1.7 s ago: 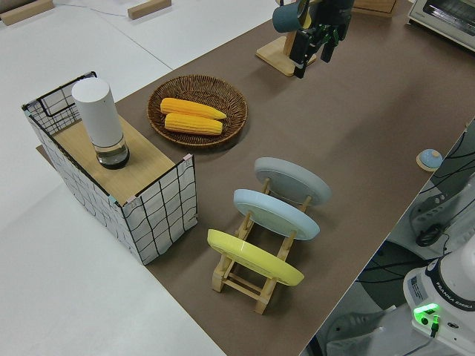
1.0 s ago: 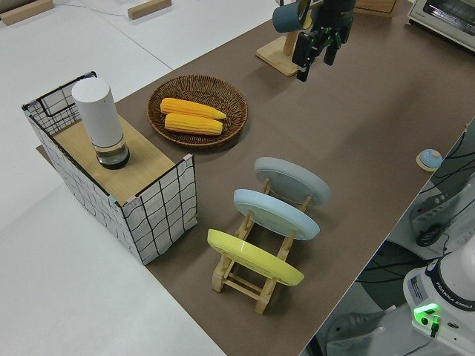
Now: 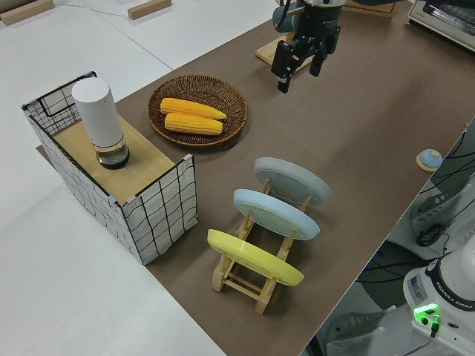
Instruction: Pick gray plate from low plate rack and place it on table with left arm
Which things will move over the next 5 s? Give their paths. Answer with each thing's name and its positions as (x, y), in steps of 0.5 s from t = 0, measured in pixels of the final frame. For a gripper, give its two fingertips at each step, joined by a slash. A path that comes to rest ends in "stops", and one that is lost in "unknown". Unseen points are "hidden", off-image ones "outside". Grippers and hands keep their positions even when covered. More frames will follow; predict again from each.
gray plate: (292, 182) (292, 182) (292, 182) (292, 182) (292, 182) (292, 182) (293, 181) (294, 180) (295, 179) (298, 163) (302, 148)
robot's left gripper: (311, 77)/(283, 92) (303, 89)/(273, 106) (301, 103)/(271, 121) (300, 126)/(271, 147) (300, 145)/(272, 166) (298, 159)/(272, 180) (296, 169)/(273, 188) (286, 179)/(282, 182) (286, 177)/(283, 180) (288, 173)/(285, 175) (291, 150)/(288, 152)

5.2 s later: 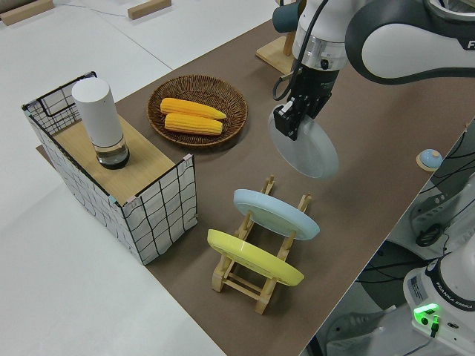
gray plate: (304, 142) (312, 125) (327, 107) (335, 97) hidden hidden hidden hidden hidden hidden hidden
robot's left gripper: (293, 139)/(290, 141) (300, 123)/(297, 125) (316, 106)/(313, 109) (327, 96)/(325, 99) (325, 101)/(323, 105) (325, 116)/(323, 120) (321, 130)/(320, 133) (318, 139)/(317, 142) (319, 142)/(317, 146) (319, 143)/(317, 146) (321, 146)/(319, 150)

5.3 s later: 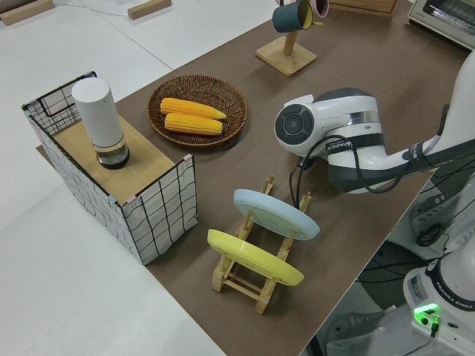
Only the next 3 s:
robot's left gripper: (323, 142)/(316, 154) (327, 132)/(310, 160) (321, 127)/(301, 154) (318, 113)/(297, 141) (326, 91)/(305, 115) (325, 77)/(302, 94) (327, 75)/(304, 92)

